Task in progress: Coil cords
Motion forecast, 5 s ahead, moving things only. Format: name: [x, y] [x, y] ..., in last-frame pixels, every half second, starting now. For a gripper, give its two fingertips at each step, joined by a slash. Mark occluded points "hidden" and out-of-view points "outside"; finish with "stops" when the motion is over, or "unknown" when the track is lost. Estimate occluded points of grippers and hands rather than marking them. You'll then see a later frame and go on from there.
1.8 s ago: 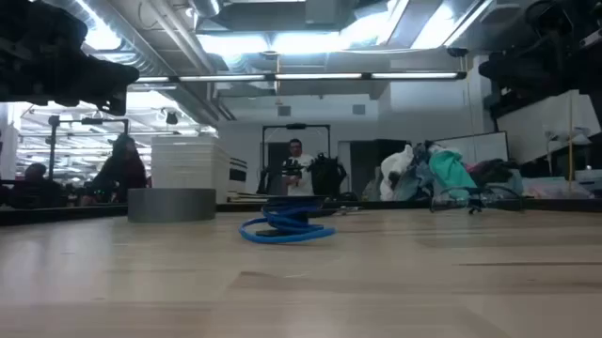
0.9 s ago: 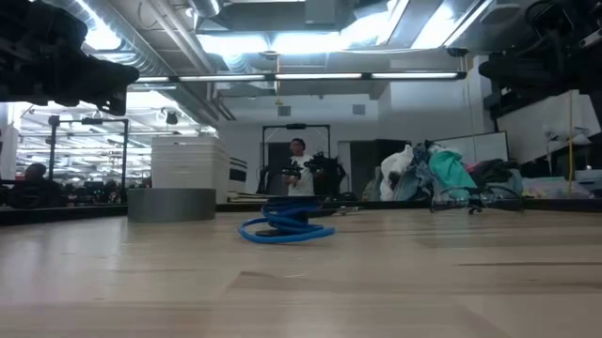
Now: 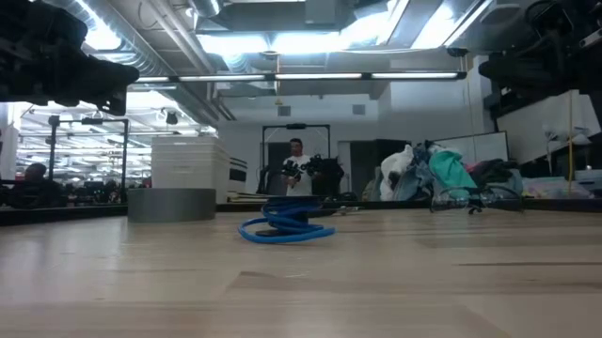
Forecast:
robot's left gripper: [139, 78]/[139, 78] [139, 78]/[139, 78] [139, 78]/[139, 78] [139, 78]/[139, 78] [139, 78]/[139, 78] [139, 78]/[139, 78] [139, 78]/[139, 78] [145, 70]/[145, 70] outside outside [216, 26]/[216, 25]
robot's right gripper: [476, 70]/[475, 70] [476, 70]/[475, 70] [476, 70]/[475, 70] [474, 70]/[474, 70] [475, 66]/[474, 66] [478, 2]/[478, 2] outside outside outside outside [363, 53]/[356, 58]

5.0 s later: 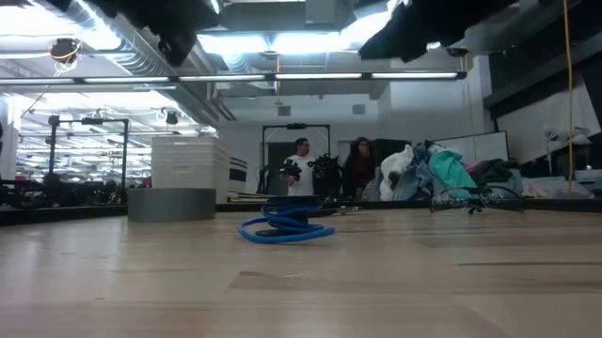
black spool: [290, 217] [290, 217] [290, 217] [287, 216] [283, 216] [283, 216] [281, 215] [279, 215] [278, 215] [277, 215] [272, 214]
blue cord: [285, 224] [285, 224] [285, 224] [283, 224] [279, 223] [279, 223] [278, 223] [276, 223] [276, 223] [274, 223] [266, 223]
robot's left gripper: [216, 26]/[216, 25] [233, 92]/[233, 92] [230, 140]/[230, 140] [225, 135]/[225, 135] [227, 121]/[227, 121] [227, 122]/[227, 122] [233, 113]/[233, 113] [233, 112]/[233, 112] [233, 111]/[233, 111] [228, 141]/[228, 141] [248, 184]/[248, 184]
robot's right gripper: [363, 53]/[356, 58] [356, 141]/[343, 127] [346, 186]/[331, 159] [319, 198]/[304, 166] [322, 200]/[308, 167] [322, 199]/[310, 173] [325, 211]/[312, 186] [325, 217]/[311, 191] [325, 224]/[310, 197] [320, 224]/[312, 209] [313, 214]/[313, 213]

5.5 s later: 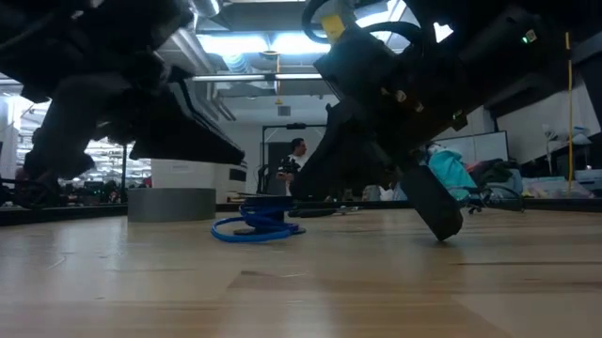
black spool: [267, 214] [267, 214] [267, 214] [265, 214] [267, 214] [272, 207] [280, 200] [292, 196] [294, 195] stops
blue cord: [258, 223] [258, 223] [258, 223] [255, 223] [255, 223] [257, 219] [262, 214] [266, 207] [261, 206] [254, 205] [245, 203]
robot's left gripper: [240, 154]/[239, 154] [232, 162]/[220, 188] [245, 174]/[232, 199] [243, 187]/[231, 206] [240, 196]/[235, 203] [248, 189]/[248, 190] stops
robot's right gripper: [302, 204]/[302, 204] [301, 200]/[301, 200] [297, 195]/[297, 195] [288, 188]/[288, 188] [286, 194]/[286, 194] [287, 186]/[285, 182] [327, 120]/[318, 104] [332, 162]/[317, 142] [332, 163]/[319, 150] [339, 168]/[322, 152] [331, 160]/[315, 146]

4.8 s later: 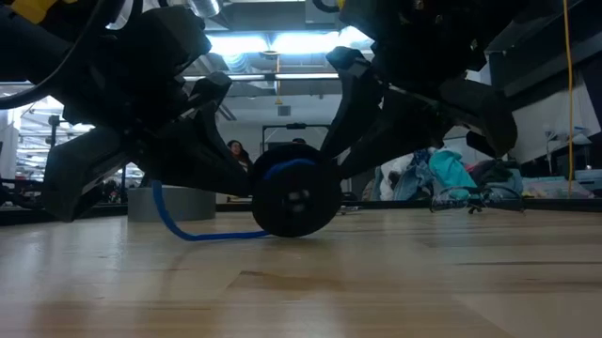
black spool: [295, 191] [296, 191] [298, 190] [299, 190] [306, 181] [314, 172] [336, 149] [362, 122] [371, 115] stops
blue cord: [245, 203] [244, 204] [243, 202] [247, 200] [257, 198] [267, 196] [307, 190] [354, 183] [366, 180] stops
robot's left gripper: [249, 189]/[249, 189] [251, 187]/[251, 187] [252, 188]/[252, 188] [252, 189]/[252, 189] [254, 185]/[250, 190] [250, 139]/[242, 152] outside [287, 62]/[286, 55] [319, 73]/[326, 68] [319, 94]/[328, 89] [323, 96]/[330, 91]
robot's right gripper: [338, 167]/[322, 152] [324, 154]/[315, 146] [324, 154]/[317, 148] [318, 153]/[317, 153] [318, 153]/[318, 153] [331, 142]/[331, 142] [342, 93]/[342, 93] [380, 87]/[380, 87] stops

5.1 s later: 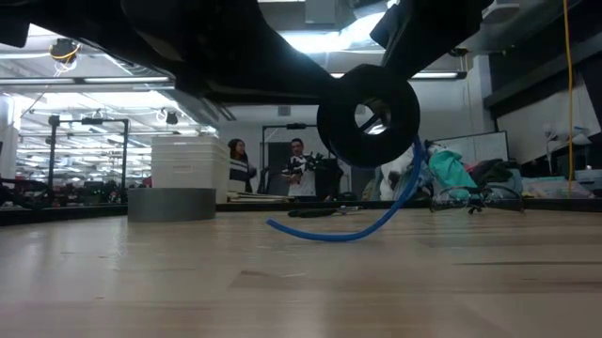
black spool: [368, 115] [368, 116] [367, 117] [366, 122] [365, 124] [358, 103] [344, 59] [331, 25] [325, 35] [320, 44] [314, 46]
blue cord: [364, 181] [364, 181] [364, 182] [364, 184] [364, 185] [364, 166] [365, 123] [366, 90] [365, 94] [364, 98] [363, 62]
robot's left gripper: [325, 97]/[331, 93] [332, 98]/[333, 98] [332, 99]/[332, 99] [329, 105]/[329, 105] [329, 107]/[329, 107] [320, 83]/[320, 83] [318, 7]/[318, 7] [296, 6]/[296, 6] [299, 12]/[299, 12] [279, 16]/[279, 16] [260, 6]/[260, 6]
robot's right gripper: [375, 89]/[375, 89] [376, 89]/[376, 89] [377, 89]/[377, 89] [379, 88]/[379, 89] [380, 86]/[372, 90] [433, 8]/[426, 17] [448, 76]/[439, 83] [403, 67]/[393, 84] [383, 67]/[381, 72] [390, 64]/[388, 66] [378, 37]/[376, 40]

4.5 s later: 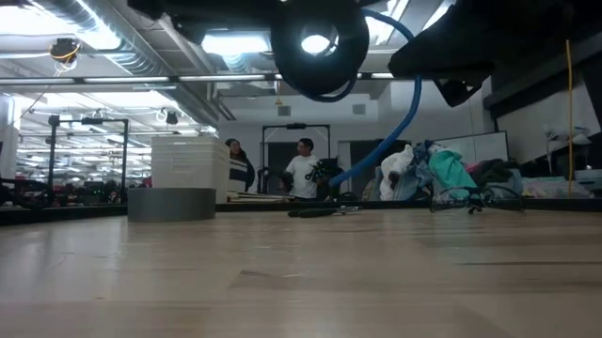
black spool: [320, 44] [314, 46] [318, 37] [337, 10] [337, 16] [316, 48] [261, 104] [241, 134] [242, 117] [277, 31] hidden
blue cord: [364, 98] [363, 62] [359, 49] [351, 68] [359, 89] [376, 112] [387, 131] [411, 93] [252, 124] [277, 26] [296, 23]
robot's left gripper: [279, 16]/[279, 16] [260, 6]/[260, 6] outside outside outside [268, 19]/[268, 19] [225, 82]/[225, 82] [210, 104]/[210, 104] [201, 99]/[201, 99] outside outside
robot's right gripper: [390, 64]/[388, 66] [378, 37]/[376, 40] [335, 8]/[334, 9] [334, 27]/[334, 28] [363, 80]/[362, 80] [395, 117]/[394, 118] [432, 115]/[430, 116] [469, 36]/[466, 38] outside outside outside

